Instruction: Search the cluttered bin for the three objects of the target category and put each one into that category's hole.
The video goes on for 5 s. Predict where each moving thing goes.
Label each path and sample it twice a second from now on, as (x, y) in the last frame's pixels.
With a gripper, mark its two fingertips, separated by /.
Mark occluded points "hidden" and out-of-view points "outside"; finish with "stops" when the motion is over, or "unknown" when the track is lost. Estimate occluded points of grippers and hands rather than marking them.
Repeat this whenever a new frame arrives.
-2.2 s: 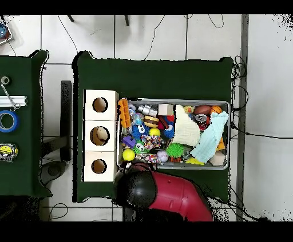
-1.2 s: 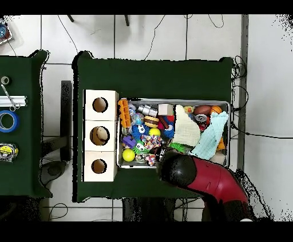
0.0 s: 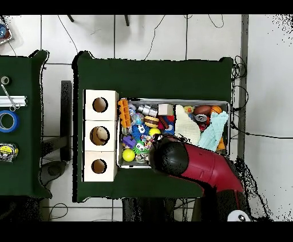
gripper: (166, 136)/(176, 138) (174, 137)/(184, 139) (168, 138)/(178, 139) (159, 134)/(169, 135) (150, 131)/(159, 132) (147, 133)/(157, 134) (149, 140)/(158, 141) (148, 149)/(157, 149) (143, 154)/(152, 154) (137, 160)/(146, 159) (143, 162)/(152, 161)

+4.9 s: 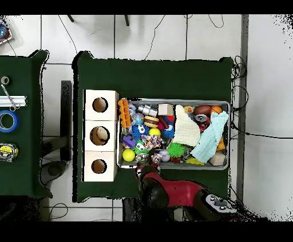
gripper: (142, 162)/(150, 160) (151, 165)/(160, 164) (150, 166)/(159, 164) (148, 158)/(157, 156) (152, 152)/(161, 151) (150, 155)/(159, 153) (147, 159)/(155, 157) (146, 159)/(155, 157) stops

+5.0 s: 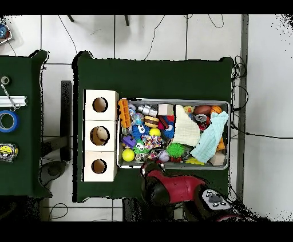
small multicolored patterned toy: (153, 156) (155, 155) (156, 154) (155, 152) (153, 149) (157, 144) (164, 144) (163, 142) (154, 138) (132, 137) (108, 147)
white baseball: (164, 156) (166, 155) (167, 154) (168, 154) (166, 155) (167, 156) (163, 155) (159, 155) (157, 155) hidden (157, 155)
gripper: (148, 161)/(156, 158) (152, 159)/(160, 156) (153, 156)/(161, 154) (153, 153)/(161, 151) (153, 151)/(158, 150) (159, 149)/(160, 149) (169, 148)/(170, 148) (167, 140)/(168, 140) (159, 134)/(160, 134) (131, 133)/(132, 133) (107, 149)/(108, 149)

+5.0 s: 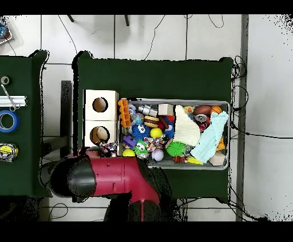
small multicolored patterned toy: (108, 147) (117, 148) (127, 132) (130, 132) (122, 145) (108, 152) (107, 151) (109, 148) (108, 150) (106, 154) (106, 156)
gripper: (107, 149)/(108, 149) (118, 149)/(119, 149) (130, 125)/(131, 126) (131, 135)/(132, 136) (119, 144)/(120, 145) (105, 153)/(106, 153) (107, 149)/(108, 149) (110, 145)/(111, 146) (107, 147)/(108, 148) (105, 153)/(106, 153) (106, 156)/(107, 156)

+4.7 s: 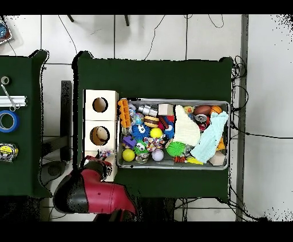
small multicolored patterned toy: (105, 155) (106, 157) (106, 159) (104, 164) (103, 167) (101, 167) (99, 166) (99, 166) (99, 166) hidden hidden
gripper: (105, 153)/(106, 154) (107, 156)/(108, 156) (107, 157)/(108, 157) (103, 164)/(104, 164) (103, 167)/(104, 167) (103, 165)/(104, 165) (102, 165)/(103, 165) (100, 164)/(104, 165) (99, 165)/(104, 166) stops

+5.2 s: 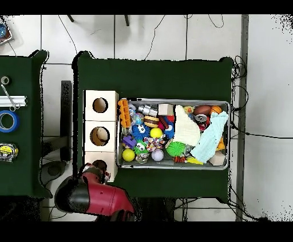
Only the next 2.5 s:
gripper: (99, 163)/(106, 167) (98, 166)/(105, 169) (94, 167)/(102, 171) (102, 156)/(111, 161) (106, 150)/(115, 156) (110, 149)/(119, 154)

